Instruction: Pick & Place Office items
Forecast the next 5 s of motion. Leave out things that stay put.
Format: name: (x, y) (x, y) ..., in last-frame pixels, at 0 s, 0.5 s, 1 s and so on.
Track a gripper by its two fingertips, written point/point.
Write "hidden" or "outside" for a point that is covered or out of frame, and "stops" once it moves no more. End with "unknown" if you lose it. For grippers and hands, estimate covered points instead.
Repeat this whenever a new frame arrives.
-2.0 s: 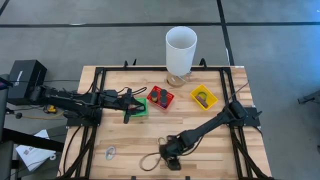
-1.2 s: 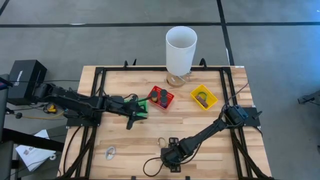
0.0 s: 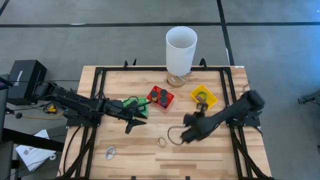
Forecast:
robot's left gripper: (147, 119)/(146, 123) (148, 120)/(147, 125) (148, 120)/(148, 124) (149, 119)/(148, 124) (150, 113)/(150, 118) (150, 112)/(150, 117) (150, 113)/(150, 117) (149, 118)/(149, 123) (148, 124)/(147, 129) stops
robot's right gripper: (196, 114)/(196, 114) (205, 97)/(205, 97) (207, 94)/(208, 93) (207, 97)/(208, 96) (201, 94)/(206, 90) (192, 97)/(196, 92) (181, 103)/(183, 97) (174, 104)/(176, 97) (164, 119)/(163, 113) (164, 129)/(163, 123) (164, 135)/(162, 129)

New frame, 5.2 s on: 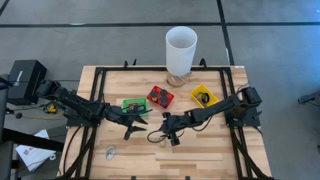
robot's right gripper: (161, 137)/(159, 131) (160, 141)/(159, 136) (158, 139)/(157, 135) (158, 137)/(158, 137) (166, 127)/(166, 127) (176, 118)/(176, 118) (186, 108)/(186, 108) (200, 89)/(200, 89) (203, 88)/(203, 87) (202, 90)/(204, 89) (203, 96)/(206, 93)

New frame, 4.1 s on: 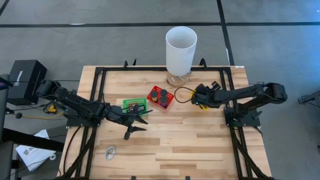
robot's left gripper: (148, 124)/(146, 130) (148, 124)/(146, 130) (148, 124)/(146, 130) (148, 124)/(146, 130) (148, 124)/(147, 130) (147, 129)/(145, 134) (137, 134)/(137, 137) (120, 137)/(120, 140) (113, 145)/(112, 147) (113, 144)/(112, 148) (113, 145)/(111, 151)
robot's right gripper: (202, 88)/(202, 88) (202, 90)/(204, 88) (204, 97)/(207, 95) (203, 98)/(206, 96) (195, 95)/(197, 93) (185, 117)/(185, 114) (185, 125)/(184, 121) (185, 114)/(185, 110) (186, 116)/(186, 113) stops

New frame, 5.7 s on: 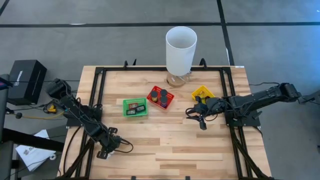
white coiled cable: (110, 153) (111, 152) (112, 152) (121, 148) (132, 143) (146, 131) (153, 117) (154, 114) (154, 116) stops
robot's left gripper: (112, 149)/(112, 149) (116, 146)/(115, 146) (118, 146)/(117, 147) (124, 146)/(124, 147) (135, 140)/(135, 141) (147, 129)/(147, 129) (154, 110)/(154, 111) (154, 108)/(154, 109) (154, 108)/(154, 109) (155, 112)/(155, 112) (155, 112)/(155, 112)
robot's right gripper: (186, 118)/(186, 114) (186, 118)/(185, 114) (184, 116)/(184, 113) (184, 116)/(184, 113) (184, 116)/(184, 113) (183, 115)/(182, 111) (182, 114)/(182, 110) (182, 112)/(181, 108) (169, 112)/(168, 108) (158, 118)/(157, 114) (155, 119)/(154, 116)

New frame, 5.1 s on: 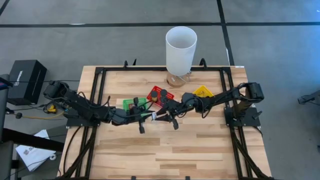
white coiled cable: (154, 117) (154, 116) (154, 114) (154, 114) (155, 114) (157, 114) (158, 114) (165, 108) (177, 103) (191, 100) (201, 98)
robot's right gripper: (155, 119)/(154, 116) (155, 119)/(154, 117) (155, 116)/(155, 115) (155, 116)/(155, 116) (155, 116)/(155, 116) (157, 115)/(157, 115) (157, 115)/(157, 115) (163, 111)/(163, 110) (174, 106)/(174, 106) (187, 100)/(187, 100) (198, 94)/(199, 94)

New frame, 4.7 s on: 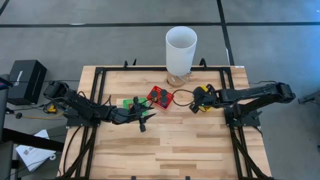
white coiled cable: (196, 99) (204, 97) (207, 96) (206, 96) (202, 96) (199, 97) stops
robot's left gripper: (154, 108)/(156, 113) (154, 108)/(156, 113) (154, 108)/(156, 113) (154, 108)/(156, 113) (155, 103)/(156, 108) (155, 101)/(157, 106) (155, 101)/(156, 106) (151, 108)/(151, 108) (131, 104)/(131, 104) (120, 98)/(120, 98) (121, 96)/(121, 96)
robot's right gripper: (192, 97)/(193, 96) (202, 94)/(202, 93) (206, 93)/(206, 93) (204, 94)/(204, 94) (201, 96)/(201, 96) (200, 97)/(203, 95) (196, 98)/(197, 97) (194, 119)/(194, 119) (198, 113)/(198, 113) (203, 101)/(203, 101) (204, 101)/(204, 101)

